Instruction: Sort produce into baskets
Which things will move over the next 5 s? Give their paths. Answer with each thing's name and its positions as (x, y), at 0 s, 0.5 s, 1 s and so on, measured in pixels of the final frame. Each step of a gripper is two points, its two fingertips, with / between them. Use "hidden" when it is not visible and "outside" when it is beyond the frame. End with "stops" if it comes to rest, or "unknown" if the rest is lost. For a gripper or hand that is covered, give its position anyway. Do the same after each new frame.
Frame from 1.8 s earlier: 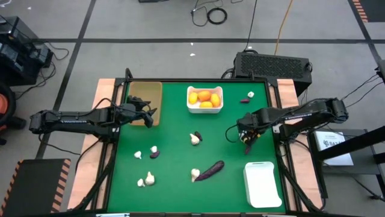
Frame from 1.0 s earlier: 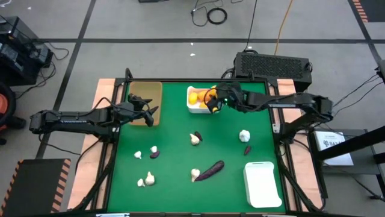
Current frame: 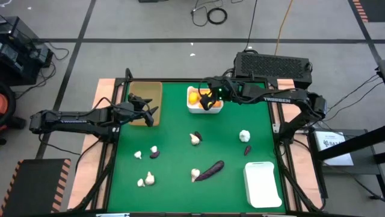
robot's left gripper: (153, 100)/(158, 107) (154, 101)/(159, 108) (175, 136)/(171, 147) (194, 163)/(189, 174) (198, 137)/(198, 147) (197, 135)/(197, 144) (198, 137)/(198, 146) (198, 138)/(198, 147) (197, 138)/(197, 146) (188, 127)/(188, 133) (152, 93)/(155, 98)
robot's right gripper: (200, 95)/(208, 87) (196, 130)/(200, 119) (213, 171)/(216, 158) (213, 160)/(217, 146) (218, 157)/(222, 143) (217, 155)/(221, 141) (216, 156)/(220, 142) (215, 156)/(220, 142) (215, 156)/(220, 143) stops

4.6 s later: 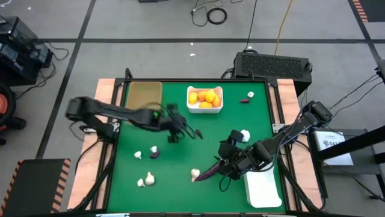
robot's left gripper: (182, 118)/(183, 124) (146, 91)/(150, 95) (138, 93)/(143, 97) (137, 93)/(144, 99) (144, 112)/(150, 118) (158, 157)/(157, 164) (153, 182)/(153, 191) (152, 177)/(152, 187) (151, 175)/(151, 185) (151, 174)/(150, 184) (150, 173)/(150, 181)
robot's right gripper: (215, 156)/(219, 143) (215, 159)/(220, 145) (215, 158)/(219, 144) (215, 158)/(219, 144) (215, 156)/(218, 142) (212, 151)/(215, 137) (209, 147)/(212, 133) stops

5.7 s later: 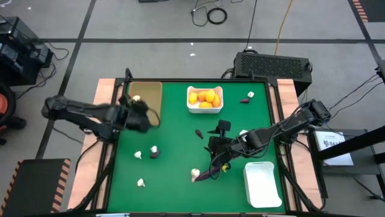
robot's left gripper: (142, 104)/(147, 109) (138, 95)/(143, 99) (138, 92)/(145, 97) (142, 99)/(148, 106) (145, 127)/(149, 135) (140, 145)/(142, 155) (141, 150)/(142, 160) (137, 149)/(138, 159) (137, 149)/(138, 159) (137, 151)/(138, 157) (140, 145)/(140, 150)

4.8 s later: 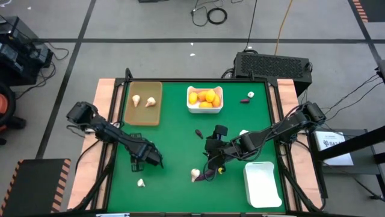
cream garlic bulb: (150, 102) (150, 102) (151, 102) (152, 104) (152, 106) (151, 108) stops
robot's left gripper: (135, 151)/(135, 156) (152, 123)/(153, 129) (140, 95)/(144, 99) (141, 89)/(146, 95) (151, 109)/(155, 115) (156, 119)/(159, 128) (172, 130)/(174, 139) (171, 130)/(173, 139) (171, 129)/(173, 139) (171, 129)/(173, 139) (166, 124)/(169, 133)
robot's right gripper: (203, 152)/(206, 139) (202, 152)/(205, 139) (202, 153)/(204, 139) (202, 152)/(204, 139) (202, 152)/(204, 138) (204, 149)/(206, 136) (235, 139)/(241, 127) (242, 137)/(248, 126) (243, 137)/(247, 130) (242, 137)/(242, 137) (226, 130)/(226, 130)

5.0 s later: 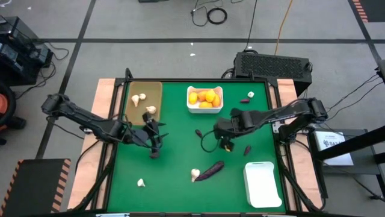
cream garlic bulb: (151, 110) (151, 110) (151, 110) (150, 111) (146, 117) stops
large white garlic bulb: hidden (176, 121) (156, 100) (153, 103) stops
robot's left gripper: (166, 124)/(169, 133) (141, 105)/(148, 110) (139, 104)/(146, 109) (138, 105)/(146, 110) (139, 105)/(146, 111) (139, 106)/(146, 112) (140, 108)/(147, 113) (144, 107)/(151, 113) stops
robot's right gripper: (226, 130)/(226, 130) (180, 119)/(180, 119) (160, 100)/(160, 100) (151, 96)/(151, 96) (152, 97)/(152, 97) (183, 102)/(183, 102) (224, 95)/(224, 95) (249, 90)/(250, 90) stops

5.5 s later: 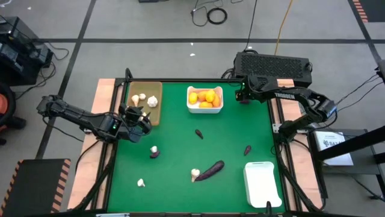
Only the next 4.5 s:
small white garlic: hidden hidden hidden hidden hidden (168, 104) hidden hidden (154, 119) (154, 119)
robot's left gripper: (144, 107)/(151, 113) (144, 107)/(151, 113) (144, 107)/(151, 113) (144, 107)/(151, 113) (144, 107)/(150, 113) (142, 104)/(149, 110) (131, 100)/(139, 104) (131, 100)/(139, 104) (131, 100)/(139, 104) (135, 102)/(142, 106)
robot's right gripper: (247, 93)/(251, 93) (249, 93)/(253, 93) (251, 93)/(251, 93) (239, 94)/(239, 94) (215, 88)/(215, 88) (176, 103)/(176, 103) (154, 106)/(154, 106) (149, 112)/(150, 110) (161, 115)/(164, 110) (184, 159)/(185, 153)

